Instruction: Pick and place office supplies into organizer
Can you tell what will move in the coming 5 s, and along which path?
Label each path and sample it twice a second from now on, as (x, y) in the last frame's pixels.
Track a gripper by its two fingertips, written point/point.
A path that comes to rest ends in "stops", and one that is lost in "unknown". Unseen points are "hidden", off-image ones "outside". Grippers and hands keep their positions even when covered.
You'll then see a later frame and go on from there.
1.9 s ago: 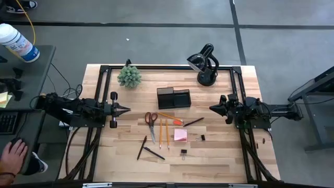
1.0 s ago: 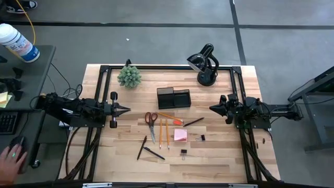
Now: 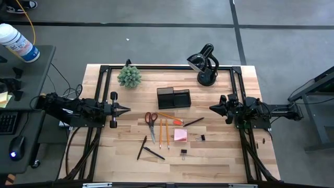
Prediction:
robot's left gripper: (131, 110)/(131, 110) (131, 110)/(131, 110) (131, 109)/(131, 110) (131, 109)/(131, 110) (127, 98)/(127, 98) (130, 104)/(130, 105) (133, 101)/(133, 101) (136, 117)/(136, 117) (142, 116)/(142, 116) (151, 114)/(151, 114) (147, 119)/(147, 119)
robot's right gripper: (209, 108)/(209, 108) (209, 108)/(209, 108) (209, 108)/(209, 108) (209, 108)/(209, 108) (212, 103)/(212, 102) (207, 98)/(207, 98) (199, 103)/(199, 103) (202, 115)/(202, 115) (208, 117)/(208, 116) (205, 115)/(205, 115) (195, 119)/(194, 116)

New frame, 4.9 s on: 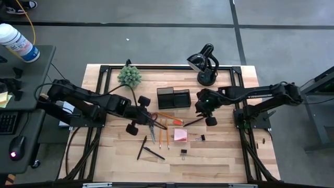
black pen: (194, 122) (194, 122) hidden hidden hidden hidden hidden hidden hidden hidden (159, 87)
robot's left gripper: (148, 118)/(148, 119) (142, 121)/(142, 121) (140, 122)/(140, 122) (135, 121)/(135, 121) stops
robot's right gripper: (196, 117)/(195, 114) (191, 126)/(190, 123) (187, 126)/(186, 123) (188, 126)/(186, 123) (188, 126)/(187, 123) (188, 126)/(187, 123) (187, 125)/(187, 124) (183, 124)/(183, 124) (167, 105)/(167, 104) (156, 79)/(156, 79) (155, 83)/(156, 82)

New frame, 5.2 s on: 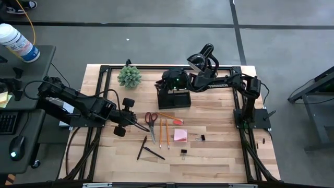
robot's left gripper: (135, 119)/(135, 119) (135, 119)/(135, 119) (136, 121)/(136, 121) (139, 125)/(139, 125) (138, 129)/(138, 130) (135, 136)/(135, 137) (130, 145)/(130, 145) (139, 145)/(139, 146) (147, 146)/(147, 147) (146, 139)/(146, 139) (144, 140)/(144, 140)
robot's right gripper: (154, 85)/(155, 83) (154, 85)/(155, 83) (168, 105)/(167, 102) (173, 125)/(173, 122) (173, 136)/(173, 133) (167, 144)/(167, 142) (160, 145)/(161, 143) (179, 143)/(180, 141) (185, 138)/(185, 135) (194, 135)/(194, 133) (192, 133)/(192, 131)

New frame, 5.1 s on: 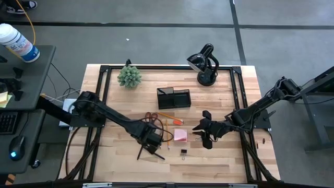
robot's left gripper: (145, 141)/(145, 141) (150, 140)/(150, 140) (143, 138)/(144, 139) (142, 137)/(146, 140) (144, 136)/(148, 139) (144, 138)/(147, 140) (136, 136)/(140, 139) (137, 137)/(140, 141) (135, 136)/(138, 140) (135, 140)/(139, 143) (132, 140)/(137, 142)

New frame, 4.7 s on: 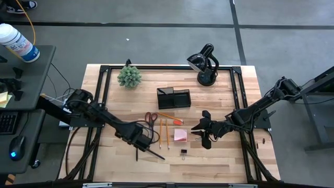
robot's left gripper: (131, 141)/(135, 143) (132, 141)/(137, 143) (132, 140)/(137, 142) (134, 138)/(139, 139) (136, 138)/(141, 140) (136, 139)/(140, 140) (134, 138)/(138, 139) (135, 139)/(140, 140) (136, 139)/(139, 140) (138, 138)/(139, 138) (139, 138)/(140, 138)

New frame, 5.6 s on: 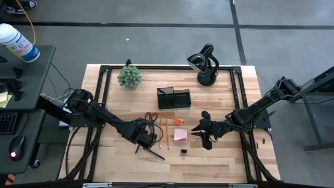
black pen: (140, 142) hidden hidden hidden hidden hidden hidden hidden hidden hidden (167, 93)
robot's left gripper: (144, 134)/(144, 134) (150, 116)/(151, 116) (162, 87)/(162, 87) (165, 73)/(165, 74) (173, 80)/(173, 80) (175, 79)/(176, 80) (176, 81)/(177, 82) (177, 82)/(179, 85) (180, 95)/(181, 97) (157, 135)/(157, 136) (147, 146)/(147, 147)
robot's right gripper: (191, 134)/(191, 132) (190, 133)/(190, 131) (189, 135)/(189, 132) (188, 135)/(188, 132) (187, 131)/(187, 129) stops

